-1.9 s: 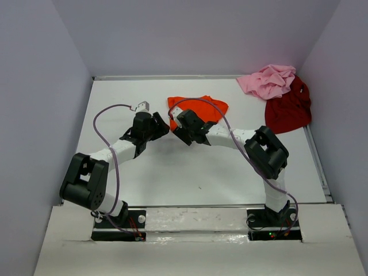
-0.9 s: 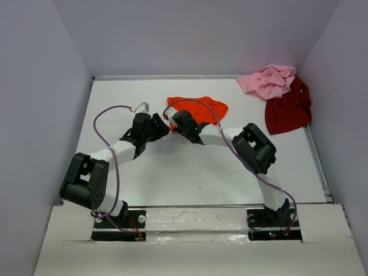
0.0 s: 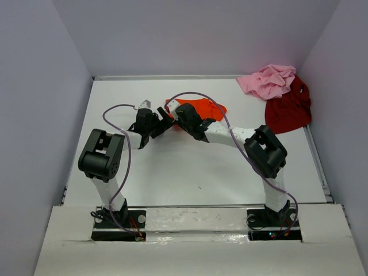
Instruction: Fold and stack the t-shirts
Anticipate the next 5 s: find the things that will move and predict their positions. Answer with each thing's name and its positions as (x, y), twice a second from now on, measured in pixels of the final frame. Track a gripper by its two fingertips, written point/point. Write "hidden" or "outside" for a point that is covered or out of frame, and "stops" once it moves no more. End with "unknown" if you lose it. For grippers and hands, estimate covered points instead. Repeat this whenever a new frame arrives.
orange t-shirt: (195, 113) (195, 113) (195, 113) (195, 113) (195, 113) (195, 113) (195, 113) (195, 113) (195, 113) (191, 111) (187, 108)
robot's left gripper: (163, 129)/(175, 122) (161, 128)/(171, 119) (157, 131)/(167, 122) (162, 125)/(168, 116) (168, 122)/(171, 113) (169, 122)/(175, 113) (166, 125)/(176, 116) (171, 121)/(180, 112) (174, 118)/(182, 110) (178, 118)/(178, 118) (178, 117)/(178, 117)
robot's right gripper: (188, 121)/(188, 121) (188, 122)/(188, 122) (189, 122)/(189, 122) (189, 123)/(189, 123) (189, 123)/(189, 123) (189, 124)/(189, 124) (188, 125)/(188, 125) (188, 125)/(188, 125) (188, 125)/(188, 125) (188, 125)/(188, 125) (187, 134)/(201, 123)

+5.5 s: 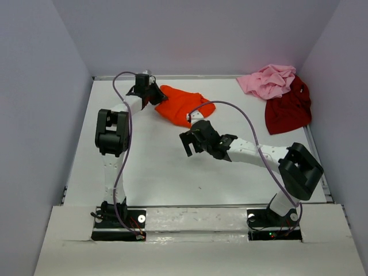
orange t-shirt: (183, 106) (158, 96) (136, 93) (120, 92) (114, 91) (131, 93) (139, 94) stops
robot's left gripper: (166, 98)/(166, 98) (140, 96)/(140, 96) (119, 91)/(119, 91) (98, 91)/(98, 91) (87, 91)/(101, 84) (121, 98)/(135, 91) (137, 91)/(154, 86) (137, 111)/(151, 101) (141, 124)/(152, 112) (132, 123)/(142, 109) (131, 128)/(141, 115)
robot's right gripper: (187, 146)/(203, 138) (183, 164)/(198, 155) (178, 167)/(192, 158) (177, 170)/(191, 160) (177, 173)/(190, 163) (178, 168)/(193, 158) (179, 161)/(195, 152) (181, 159)/(197, 150) stops

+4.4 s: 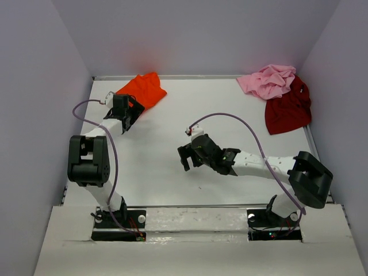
orange t-shirt: (139, 94) (139, 94) (139, 94) (139, 94) (136, 94) (132, 95) (132, 95) (132, 95) (132, 95) (128, 95) (121, 95)
robot's left gripper: (132, 122)/(143, 109) (131, 128)/(141, 115) (133, 121)/(138, 115) (134, 115)/(134, 115) (121, 115)/(121, 115) (112, 112)/(112, 112) (104, 114)/(111, 109) (104, 91)/(115, 80) (132, 97)/(141, 89) (125, 94)/(136, 87) (111, 96)/(123, 89)

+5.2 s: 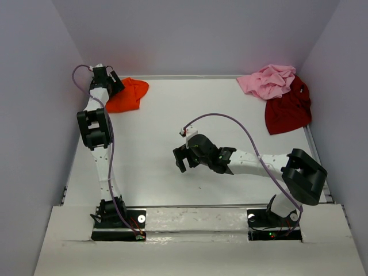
robot's left gripper: (111, 96)/(122, 88) (109, 88)/(122, 79) (130, 57)/(148, 52) (143, 120)/(161, 119) (144, 124)/(163, 126) (141, 125)/(160, 126) (140, 125)/(159, 125) stops
robot's right gripper: (177, 163)/(191, 153) (178, 166)/(192, 156) (181, 160)/(197, 150) (189, 146)/(207, 137) (217, 93)/(237, 93) (233, 82)/(250, 84) (243, 79)/(260, 81) (243, 90)/(259, 91) (254, 87)/(256, 87) (258, 87)/(258, 87) (254, 74)/(254, 74)

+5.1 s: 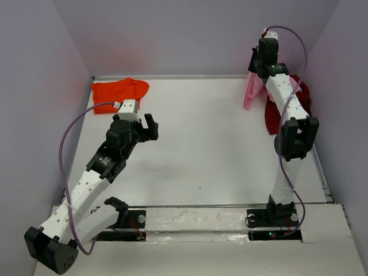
pink t-shirt: (267, 86) (220, 101) (204, 113) (209, 142) (209, 147) stops
robot's left gripper: (137, 124)/(157, 124) (135, 123)/(155, 123) (127, 123)/(148, 121) stops
robot's right gripper: (254, 66)/(254, 66) (235, 47)/(235, 47) (229, 49)/(229, 49) (231, 112)/(231, 112) (224, 124)/(233, 125) (231, 150)/(244, 153) (234, 149)/(247, 154) (240, 145)/(253, 152) (243, 148)/(257, 156) (241, 143)/(255, 150) (211, 147)/(227, 149)

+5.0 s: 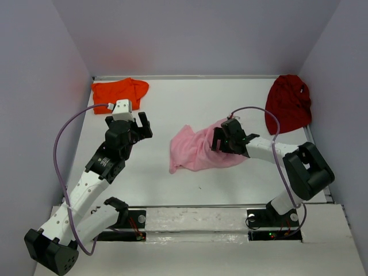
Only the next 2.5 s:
pink t-shirt: (207, 147) (200, 146) (193, 145) (239, 103) (279, 88) (274, 112)
robot's right gripper: (211, 147)/(227, 149) (198, 144)/(214, 145) (207, 142)/(207, 142) (249, 88)/(249, 88) (279, 60)/(291, 66) (256, 76)/(274, 82)

